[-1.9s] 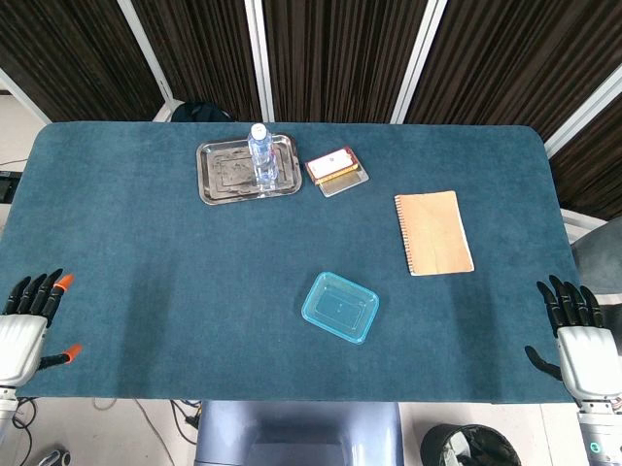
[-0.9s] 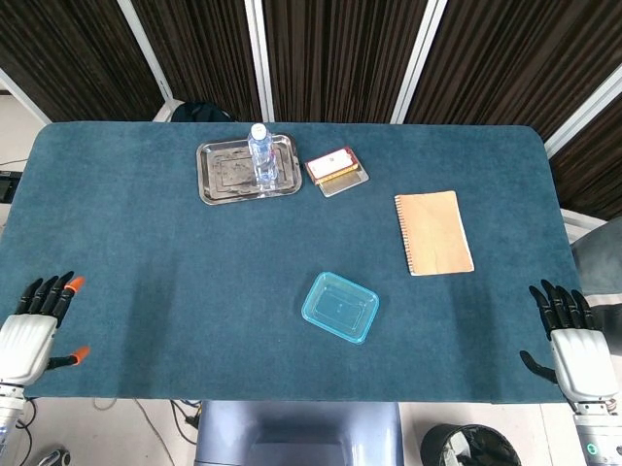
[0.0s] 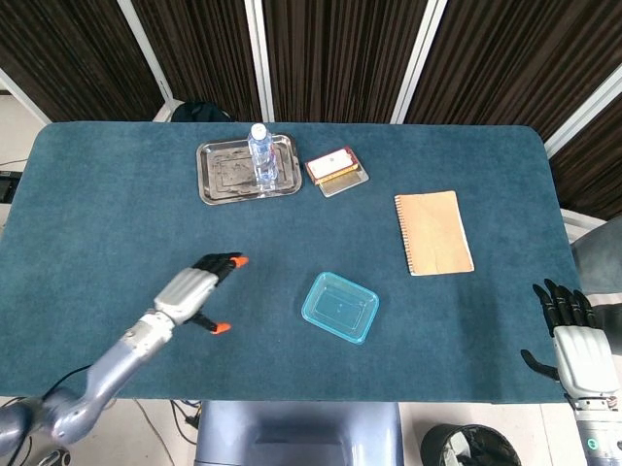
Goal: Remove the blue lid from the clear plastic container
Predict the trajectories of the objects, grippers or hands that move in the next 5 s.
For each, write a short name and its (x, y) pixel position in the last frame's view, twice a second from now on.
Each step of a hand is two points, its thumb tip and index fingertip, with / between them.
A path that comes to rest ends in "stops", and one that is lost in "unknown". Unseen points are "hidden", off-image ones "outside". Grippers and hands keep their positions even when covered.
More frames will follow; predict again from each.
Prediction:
blue plastic lid: (340, 307) (340, 307) (340, 307) (342, 306) (342, 303) (318, 298) (308, 301) (324, 320) (332, 324) stops
clear plastic container: (340, 309) (340, 309) (340, 309) (342, 308) (342, 305) (318, 300) (308, 302) (324, 321) (332, 324) stops
left robot hand: (229, 326)/(247, 259) (273, 317)/(296, 255) (298, 323)/(326, 266) (320, 327)/(348, 272) (325, 323)/(348, 272) (300, 319)/(325, 266) (289, 321)/(315, 267) (302, 338)/(333, 286) (312, 343)/(340, 290) stops
right robot hand: (522, 351)/(534, 285) (524, 349)/(536, 284) (525, 349)/(536, 284) (524, 350)/(536, 284) (518, 351)/(529, 285) (491, 352)/(497, 286) (452, 352)/(452, 288) (411, 356)/(410, 292) (392, 362)/(393, 298) (374, 366)/(376, 303) (359, 368)/(365, 304)

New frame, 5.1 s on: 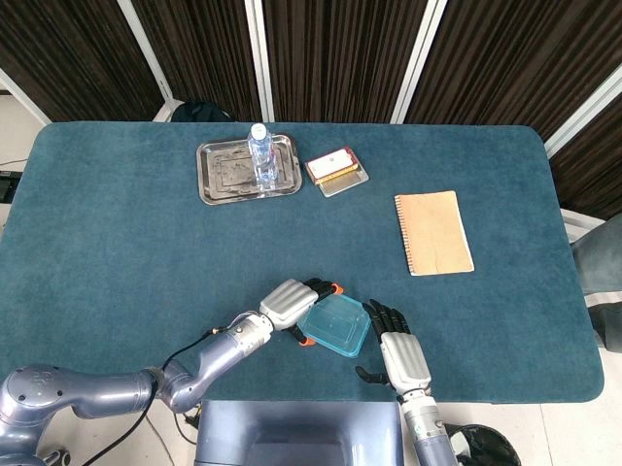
right robot hand: (357, 368)/(363, 304) (351, 367)/(361, 304) (344, 362)/(356, 299) (342, 361)/(356, 298) (342, 360)/(356, 297) (344, 357)/(359, 294) (345, 355)/(361, 291) (345, 353)/(362, 287) (345, 351)/(362, 285) stops

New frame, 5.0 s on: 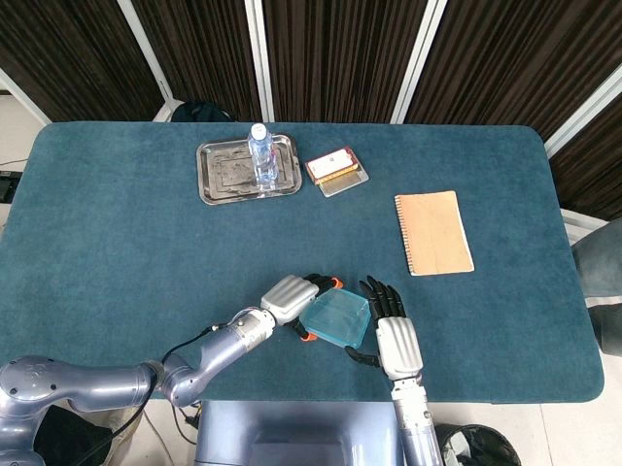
blue plastic lid: (335, 317) (335, 313) (338, 312) (341, 314) (339, 313) (336, 310) (335, 307) (336, 305) (337, 302) (336, 298) (335, 294)
left robot hand: (316, 337)/(342, 284) (315, 334)/(340, 282) (321, 342)/(345, 288) (324, 339)/(348, 286) (319, 336)/(344, 283) (316, 335)/(342, 279) (313, 337)/(341, 279) (316, 332)/(344, 272) (316, 325)/(344, 263) (314, 319)/(341, 255) (310, 311)/(336, 244)
right robot hand: (346, 348)/(361, 282) (345, 343)/(362, 276) (337, 334)/(356, 269) (348, 340)/(358, 274) (353, 342)/(352, 298) (357, 340)/(355, 300) (360, 336)/(356, 306) (360, 331)/(356, 307) (359, 325)/(356, 307) (359, 319)/(357, 303) (362, 304)/(358, 293)

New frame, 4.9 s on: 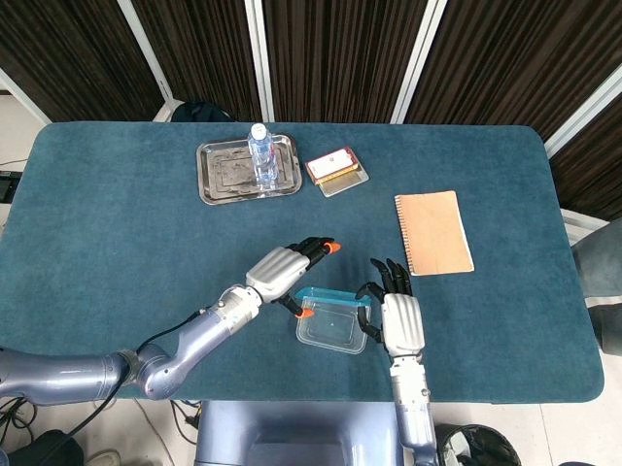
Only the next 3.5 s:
blue plastic lid: (333, 296) (340, 286) (389, 269) (432, 257) (451, 259) (448, 263) (447, 249) (447, 249)
left robot hand: (312, 313)/(339, 247) (301, 303)/(326, 235) (290, 299)/(313, 231) (280, 297)/(301, 228) (265, 295)/(285, 224) (246, 291)/(264, 219) (225, 297)/(239, 224) (176, 317)/(185, 244)
right robot hand: (361, 308)/(357, 297) (367, 289)/(365, 279) (393, 269)/(392, 260) (423, 255)/(422, 247) (440, 256)/(439, 247) (424, 266)/(435, 221) (428, 271)/(445, 209) (466, 307)/(479, 241)

